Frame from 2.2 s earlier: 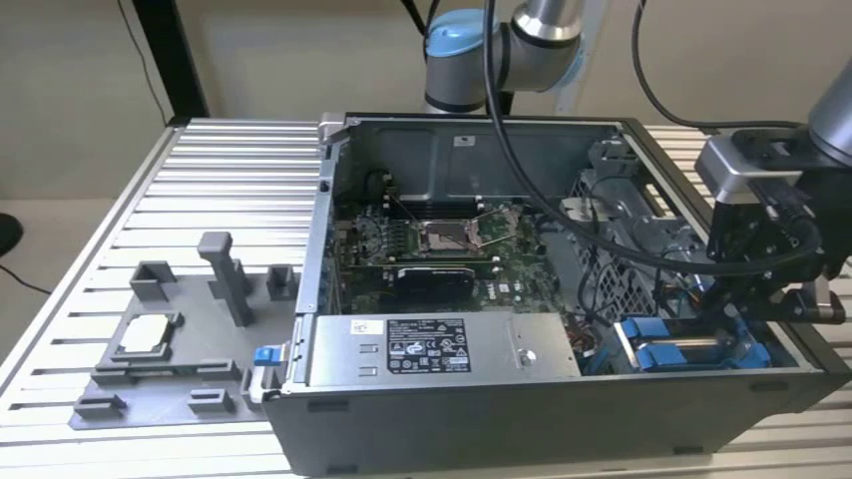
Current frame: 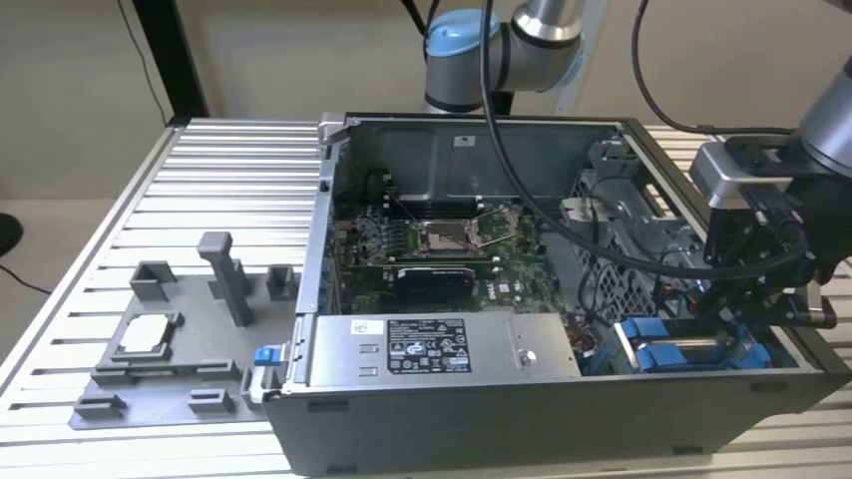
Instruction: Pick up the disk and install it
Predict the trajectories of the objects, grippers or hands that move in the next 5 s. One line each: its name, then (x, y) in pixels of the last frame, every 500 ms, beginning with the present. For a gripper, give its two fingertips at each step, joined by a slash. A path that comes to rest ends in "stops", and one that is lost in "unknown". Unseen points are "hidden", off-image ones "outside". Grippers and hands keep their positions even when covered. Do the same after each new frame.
gripper: (710, 316)/(710, 316) (710, 317)/(710, 317) (703, 289)/(728, 338) (705, 264)/(747, 343) (713, 255)/(757, 335) (725, 250)/(771, 329) (741, 247)/(790, 326) (749, 246)/(800, 325) stops

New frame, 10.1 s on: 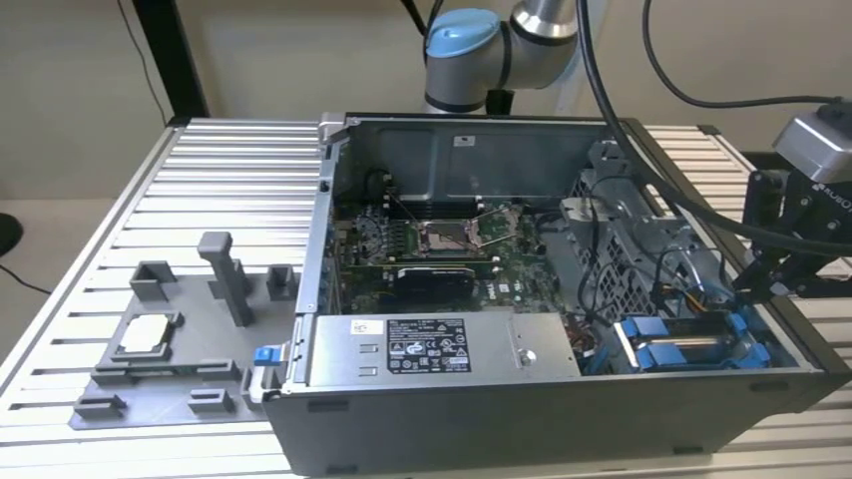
gripper: (730, 246)/(795, 321) (730, 246)/(795, 321) (751, 290)/(751, 290) (751, 289)/(751, 289) (751, 289)/(751, 289) (750, 289)/(750, 289) (749, 289)/(749, 289) (727, 246)/(792, 322) (725, 248)/(789, 323) (738, 275)/(761, 303) (745, 291)/(745, 291)

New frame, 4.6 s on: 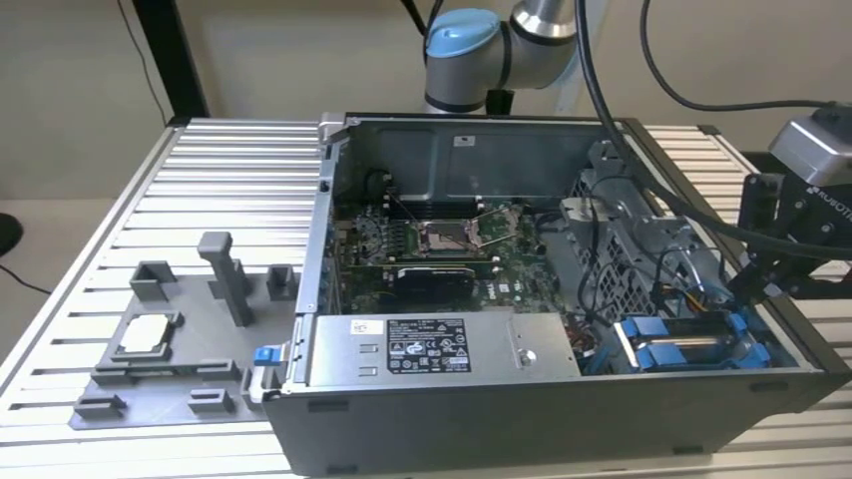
black drive cable: (684, 271) (680, 269) (676, 268) (673, 266) (664, 263) (652, 262) stops
gripper: (745, 291)/(745, 291) (745, 291)/(745, 291) (737, 289)/(737, 289) (730, 285)/(730, 285) (713, 285)/(713, 285) (697, 286)/(697, 286) stops

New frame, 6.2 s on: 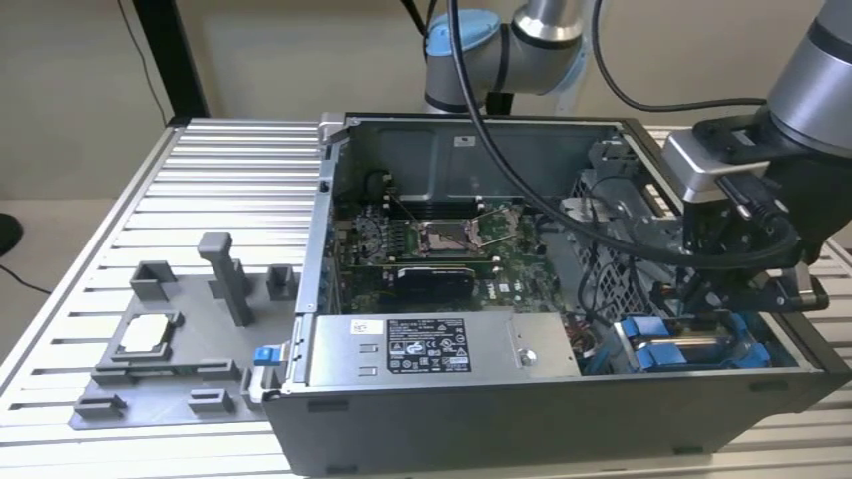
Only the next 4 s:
black drive cable: (651, 271) (652, 274) (654, 277) (655, 280) (656, 282) (657, 286) stops

